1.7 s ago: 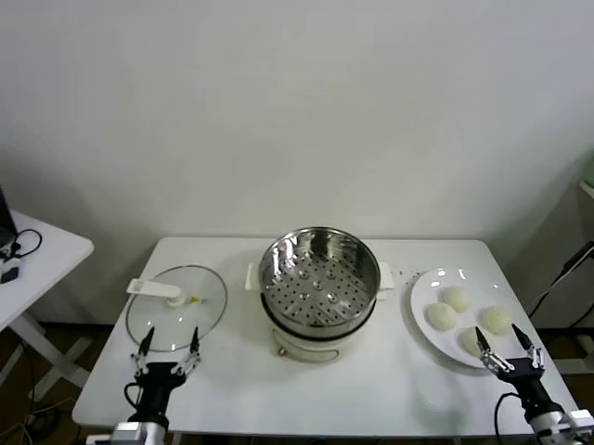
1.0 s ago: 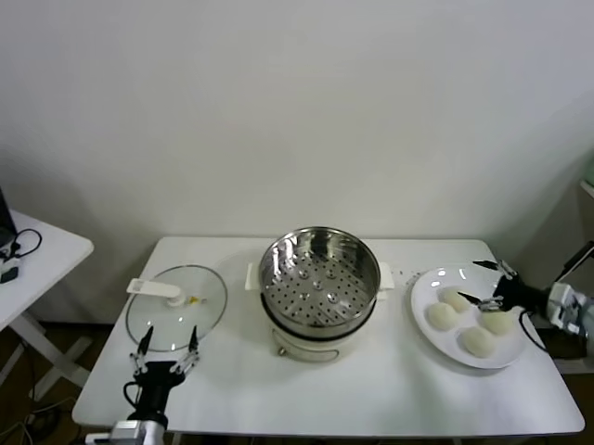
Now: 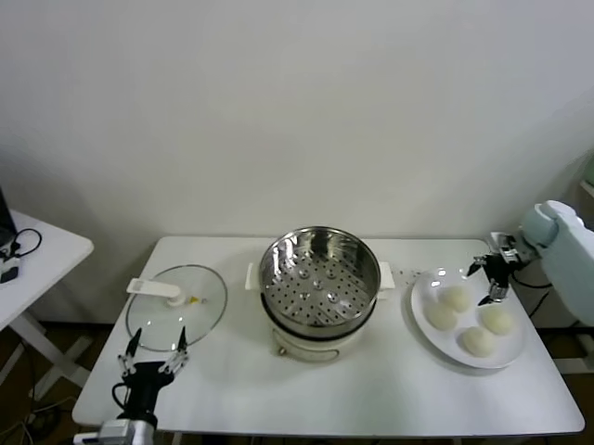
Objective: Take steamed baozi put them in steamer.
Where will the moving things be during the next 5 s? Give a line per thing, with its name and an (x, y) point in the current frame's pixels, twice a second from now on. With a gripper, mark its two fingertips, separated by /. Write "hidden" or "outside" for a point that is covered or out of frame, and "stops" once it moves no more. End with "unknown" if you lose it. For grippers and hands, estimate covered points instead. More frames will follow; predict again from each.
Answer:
white baozi: (456, 299) (456, 299) (456, 299) (456, 299) (455, 298) (453, 273) (407, 256) (362, 239) (332, 234) (327, 247) (321, 260)
robot's right gripper: (465, 280)/(476, 309) (454, 282)/(466, 310) (451, 285)/(464, 313) (451, 288)/(464, 315) (452, 289)/(462, 311) (442, 258)/(455, 280) (394, 204)/(415, 223) (334, 212)/(361, 224) (316, 244)/(344, 251) (311, 256)/(338, 261) (308, 259)/(336, 264)

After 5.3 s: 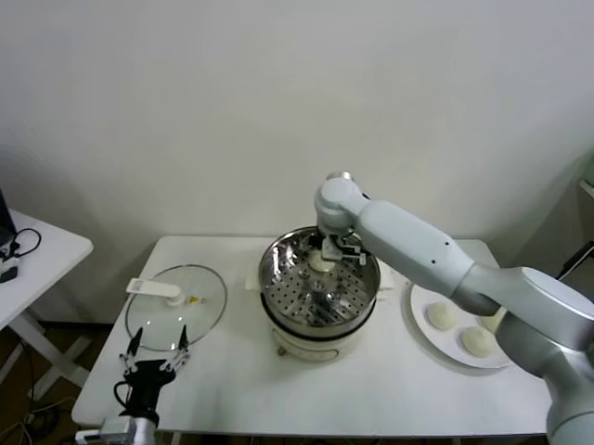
white baozi: (442, 316) (442, 316) (442, 316) (442, 316) (442, 316) (442, 316) (439, 315) (440, 311) (437, 274) (387, 243) (337, 235)
robot's left gripper: (142, 327)/(184, 324) (143, 326)/(186, 324) (146, 327)/(189, 325) (145, 326)/(188, 324) (144, 325)/(186, 322) (144, 326)/(186, 323) (144, 327)/(187, 324) (144, 328)/(186, 325) (144, 324)/(186, 321) (146, 320)/(189, 317) (152, 316)/(195, 315)
robot's right gripper: (308, 255)/(341, 260) (333, 230)/(367, 240) (404, 229)/(422, 261) (444, 276)/(455, 309) (440, 300)/(452, 331) (437, 304)/(448, 333) (433, 304)/(444, 331) (436, 301)/(445, 326) (429, 260)/(435, 284) (382, 214)/(387, 239) (330, 229)/(335, 254)

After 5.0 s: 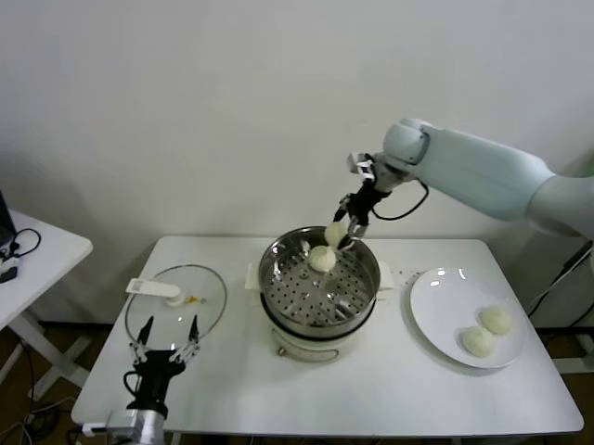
white baozi: (337, 235) (303, 267) (291, 282) (292, 284) stops
robot's right gripper: (330, 229)/(335, 254) (296, 261)/(304, 285) (287, 273)/(295, 298) (287, 275)/(298, 303) (302, 259)/(315, 288) (368, 243)/(386, 273) (447, 282)/(467, 314) (472, 308)/(495, 339) (469, 322)/(492, 353) (470, 328)/(492, 359) (467, 331)/(486, 358)

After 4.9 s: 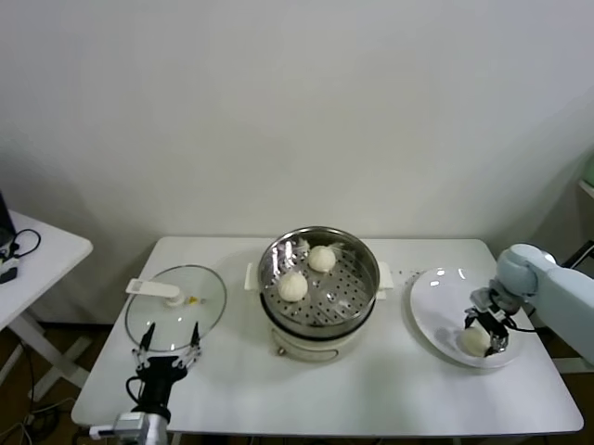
white baozi: (477, 340) (475, 334) (447, 267) (399, 272) (351, 278) (331, 287) (329, 299) (328, 308) stops
robot's left gripper: (154, 323)/(196, 321) (151, 323)/(194, 322) (151, 324)/(193, 323) (145, 328)/(188, 327) (147, 329)/(190, 328) (147, 335)/(190, 334) (151, 334)/(193, 334) (151, 334)/(194, 333) stops
robot's right gripper: (467, 331)/(487, 358) (466, 324)/(485, 350) (432, 260)/(456, 282) (367, 233)/(398, 242) (322, 268)/(355, 269) (311, 294)/(343, 290) (312, 307)/(343, 301) (311, 314)/(343, 306) (307, 311)/(343, 303) (320, 291)/(358, 287) (360, 244)/(393, 268)

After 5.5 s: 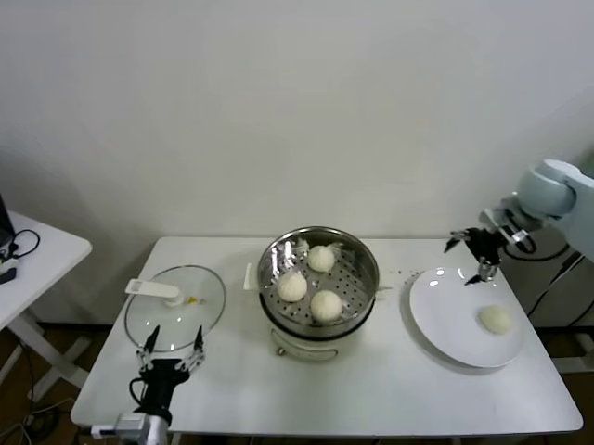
white baozi: (497, 320) (497, 320) (497, 320) (497, 320) (497, 320) (498, 314) (463, 271) (417, 240) (373, 244) (353, 265) (353, 274)
robot's left gripper: (158, 325)/(200, 325) (158, 327)/(199, 327) (158, 329)/(199, 328) (158, 330)/(199, 330) (157, 330)/(198, 329) (156, 330)/(198, 329) (159, 324)/(201, 323) (158, 316)/(201, 315) (153, 314)/(196, 313) stops
robot's right gripper: (445, 253)/(464, 286) (490, 287)/(510, 319) (496, 303)/(514, 335) (493, 305)/(510, 336) (491, 309)/(506, 338) (493, 306)/(505, 332) (463, 266)/(470, 292) (415, 227)/(423, 253) (374, 234)/(382, 259) (349, 256)/(357, 281) (352, 267)/(359, 291)

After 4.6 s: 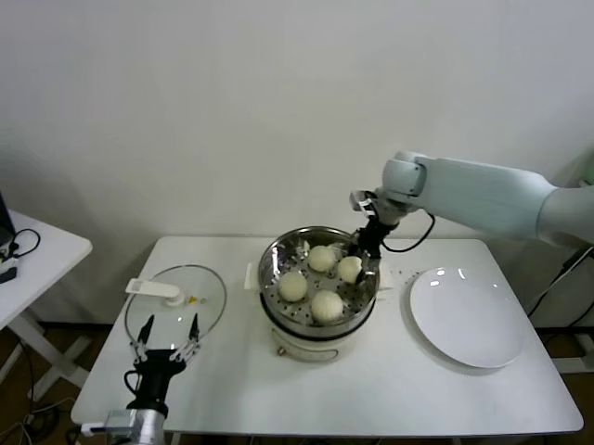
robot's right gripper: (349, 260)/(357, 284) (352, 267)/(360, 292) (350, 267)/(360, 295) (348, 260)/(356, 288) (350, 243)/(357, 273) (368, 223)/(367, 255) (395, 212)/(381, 244) (417, 216)/(390, 241) (449, 261)/(414, 275) (468, 303)/(431, 311) unknown

